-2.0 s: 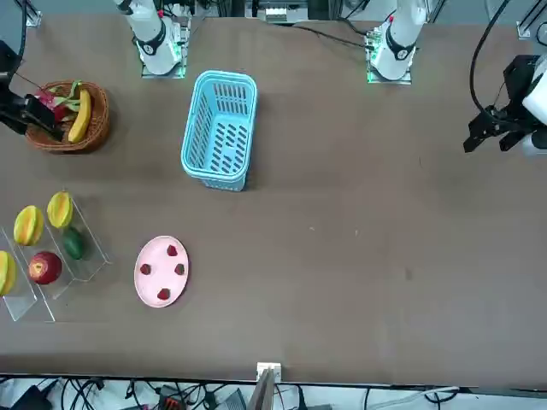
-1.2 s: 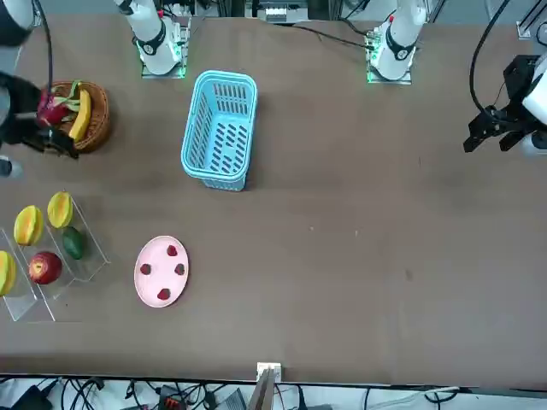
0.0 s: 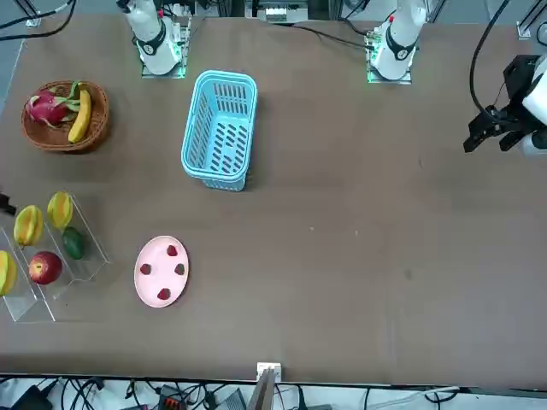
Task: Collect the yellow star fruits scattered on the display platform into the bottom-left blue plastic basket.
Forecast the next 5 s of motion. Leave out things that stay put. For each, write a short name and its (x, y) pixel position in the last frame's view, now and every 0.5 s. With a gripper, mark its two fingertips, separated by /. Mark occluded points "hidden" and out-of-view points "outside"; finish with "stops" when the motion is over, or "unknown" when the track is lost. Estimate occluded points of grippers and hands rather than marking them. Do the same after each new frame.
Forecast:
yellow star fruit: (3, 273) (3, 273) (3, 273) (3, 273) (3, 273) (2, 274) (3, 277) (6, 272) (9, 244) (74, 213) (149, 177)
left gripper: (15, 214)/(9, 200) (2, 234)/(0, 224) outside (3, 257)/(1, 247) (7, 266)/(3, 255) (6, 268)/(3, 259) (4, 272)/(2, 264) (8, 268)/(4, 261) (11, 240)/(8, 232) (76, 211)/(73, 203) (152, 173)/(151, 166)

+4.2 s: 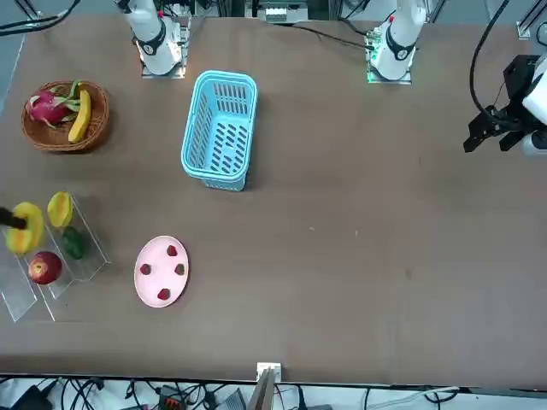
yellow star fruit: (24, 228) (125, 198) (174, 156) (210, 132) (233, 125) (230, 145) (225, 150) (221, 147) stops
left gripper: (26, 225)/(23, 218) (126, 196)/(123, 188) (178, 151)/(179, 143) (214, 127)/(218, 119) (216, 129)/(221, 117) (155, 143)/(153, 129) (99, 161)/(93, 147) (51, 178)/(43, 166) (29, 193)/(21, 181) (32, 203)/(25, 191) (35, 209)/(28, 197)

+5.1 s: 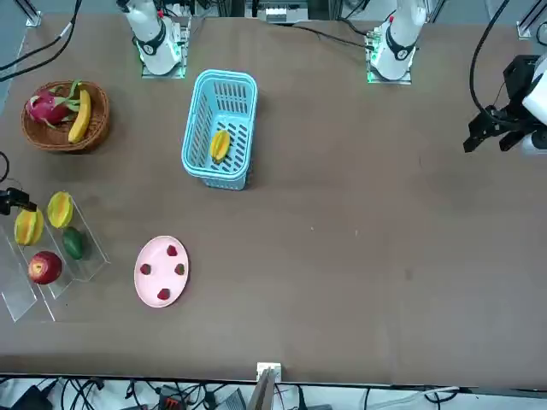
yellow star fruit: (28, 225) (28, 225) (26, 231) (24, 228) (23, 225) (35, 210) (83, 186) (166, 151) (224, 145) (237, 137) (238, 143)
left gripper: (36, 209)/(29, 197) (33, 214)/(27, 202) (33, 218)/(28, 208) (29, 213)/(24, 205) (25, 209)/(20, 202) (34, 194)/(29, 188) (82, 173)/(78, 167) (168, 135)/(169, 127) (212, 117)/(217, 104) (206, 119)/(211, 105) (158, 142)/(157, 130)

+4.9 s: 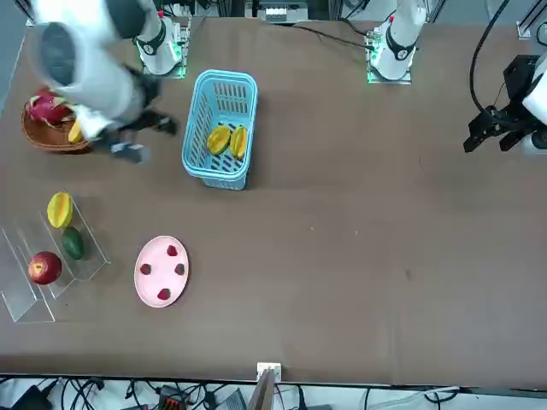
yellow star fruit: (60, 209) (60, 209) (60, 209) (60, 209) (60, 209) (60, 209) (60, 209) (60, 209) (60, 210) (60, 211) (76, 197)
left gripper: (174, 133)/(174, 121) (110, 167)/(107, 158) (60, 195)/(54, 187) (53, 202)/(47, 193) (58, 206)/(54, 197) (63, 208)/(59, 198) (67, 207)/(63, 198) (67, 206)/(64, 197) (66, 206)/(63, 197) (64, 209)/(60, 198) (80, 195)/(76, 185)

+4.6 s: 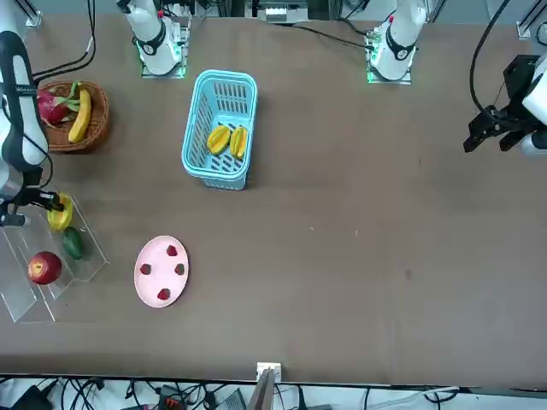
yellow star fruit: (60, 212) (82, 192) (104, 172) (145, 150) (208, 136) (223, 155) (226, 157) (229, 159) stops
left gripper: (63, 209)/(59, 198) (85, 190)/(81, 181) (107, 172)/(103, 163) (149, 149)/(145, 141) (213, 131)/(218, 118) (217, 126)/(224, 114) (158, 121)/(156, 105) (98, 115)/(89, 97) (69, 113)/(57, 92) (70, 114)/(61, 91) (72, 114)/(65, 90)

